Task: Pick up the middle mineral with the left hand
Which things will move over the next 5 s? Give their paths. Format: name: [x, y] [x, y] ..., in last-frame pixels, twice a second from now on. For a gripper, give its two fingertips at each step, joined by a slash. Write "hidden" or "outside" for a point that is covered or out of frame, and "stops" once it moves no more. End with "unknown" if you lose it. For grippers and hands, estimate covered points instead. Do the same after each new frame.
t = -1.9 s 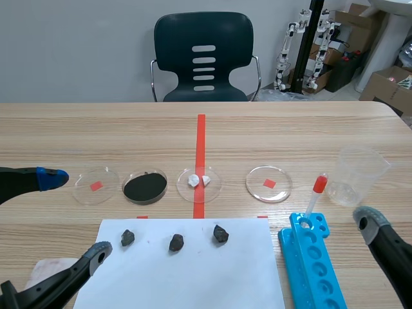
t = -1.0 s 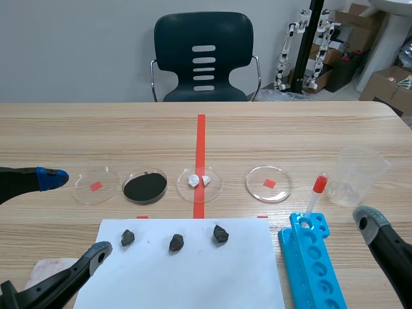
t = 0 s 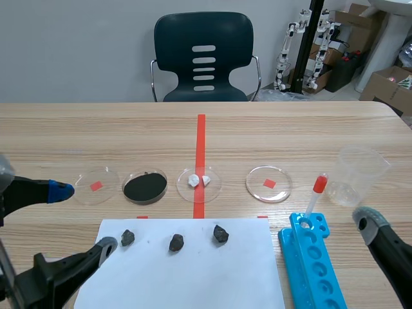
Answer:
robot's left gripper: [73, 196]/[111, 239] [71, 190]/[116, 202] [88, 204]/[139, 206] [119, 203]/[176, 204] [138, 222]/[193, 226] [152, 234]/[205, 241] [158, 242]/[211, 248] [170, 240]/[198, 243] [173, 243]/[193, 246] [178, 244]/[188, 246] [184, 223]/[193, 224]

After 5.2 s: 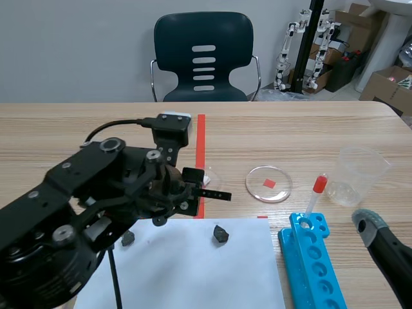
dark gray mineral rock: hidden [167, 163] [106, 161] [66, 175] [59, 191] [59, 200] stops
robot's left gripper: [181, 191]/[190, 192] [168, 163]/[177, 168] [101, 155]/[111, 161] [63, 173]/[73, 178] [62, 196]/[72, 203] stops

